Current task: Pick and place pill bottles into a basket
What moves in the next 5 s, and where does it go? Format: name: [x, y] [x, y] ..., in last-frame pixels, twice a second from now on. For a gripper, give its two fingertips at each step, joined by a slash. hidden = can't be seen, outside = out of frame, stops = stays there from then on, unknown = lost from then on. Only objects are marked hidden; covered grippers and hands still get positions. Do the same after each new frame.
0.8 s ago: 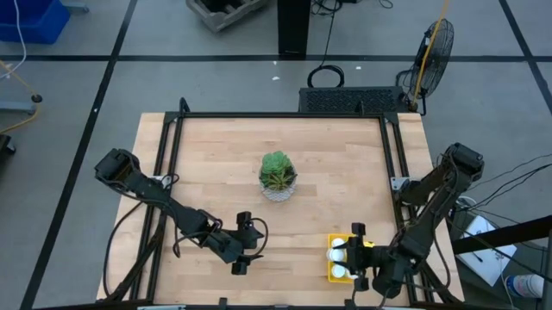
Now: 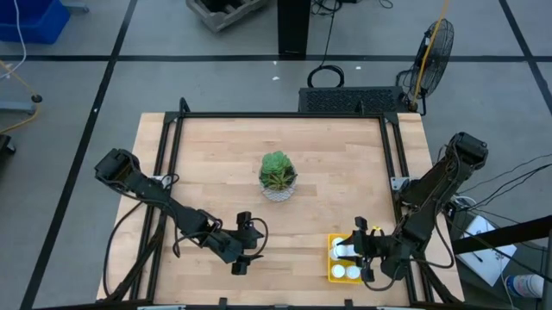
robot's left gripper: [264, 237]/[263, 255] [264, 237]/[263, 255] [264, 237]/[263, 255] [264, 237]/[263, 255] [265, 237]/[264, 255] [267, 236]/[266, 255] [242, 231]/[237, 251] [217, 216]/[211, 236] [195, 236]/[180, 252] [194, 215]/[183, 233] [196, 200]/[190, 219]
robot's right gripper: [338, 256]/[338, 246] [339, 258]/[339, 249] [340, 258]/[339, 248] [338, 262]/[337, 252] [337, 265]/[336, 252] [333, 263]/[330, 249] [345, 257]/[341, 243] [349, 242]/[345, 229] [364, 249]/[356, 237] [367, 244]/[359, 232] [359, 230]/[354, 217]

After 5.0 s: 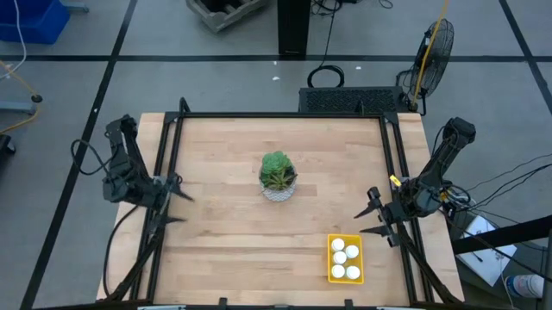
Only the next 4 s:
robot's left gripper: [196, 200]/[190, 219] [198, 218]/[187, 237] [192, 215]/[179, 232] [194, 211]/[183, 227] [197, 205]/[188, 222] stops

